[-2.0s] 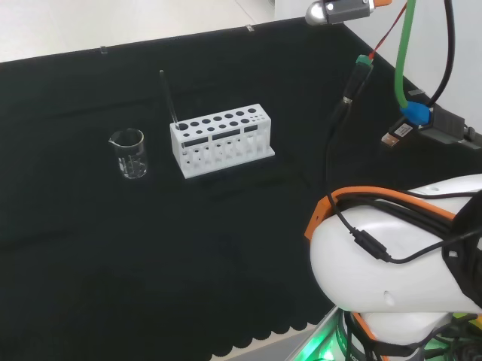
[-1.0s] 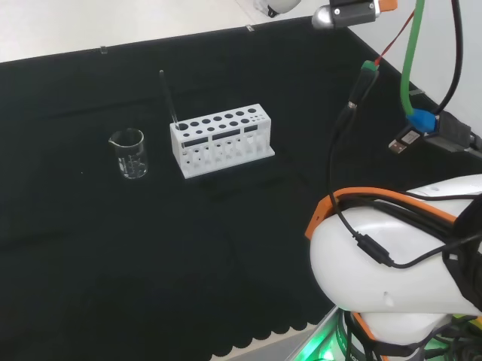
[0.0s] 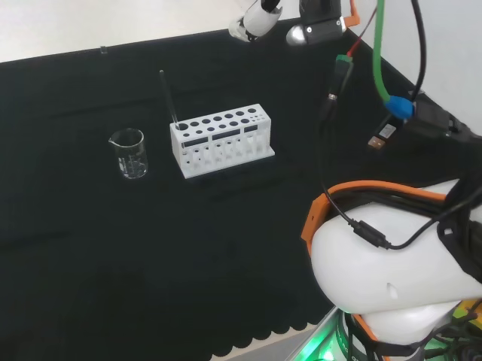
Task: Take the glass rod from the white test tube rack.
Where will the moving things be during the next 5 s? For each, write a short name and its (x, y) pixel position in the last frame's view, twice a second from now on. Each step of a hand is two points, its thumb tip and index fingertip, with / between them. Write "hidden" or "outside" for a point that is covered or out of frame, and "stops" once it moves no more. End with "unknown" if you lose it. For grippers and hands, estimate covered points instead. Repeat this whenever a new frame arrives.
black and white robot hand: (234, 32)/(235, 0) (227, 49)/(227, 15) (214, 60)/(214, 26) (197, 63)/(196, 31) (180, 70)/(178, 38) (166, 78)/(165, 48) (154, 86)/(152, 58) (154, 90)/(151, 64) (162, 91)/(158, 69) (166, 91)/(164, 72) (165, 91)/(164, 74)

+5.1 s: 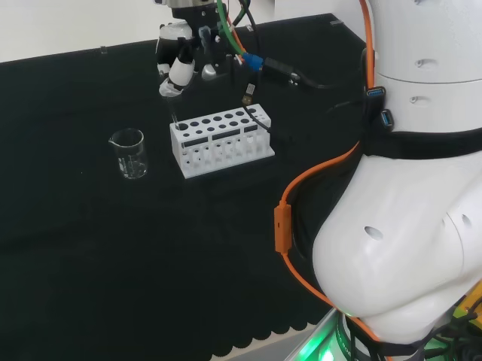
clear glass rod: (173, 113) (172, 113) (171, 113) (172, 109) (174, 103) (175, 102) (177, 98) (175, 93) (176, 90) (176, 86) (172, 81)
black and white robot hand: (164, 92)/(164, 74) (164, 92)/(162, 80) (160, 92)/(158, 81) (163, 87)/(160, 77) (167, 80)/(162, 69) (169, 79)/(164, 68) (171, 74)/(166, 63) (168, 68)/(164, 57) (167, 65)/(164, 53) (166, 60)/(163, 47) (163, 53)/(159, 40)

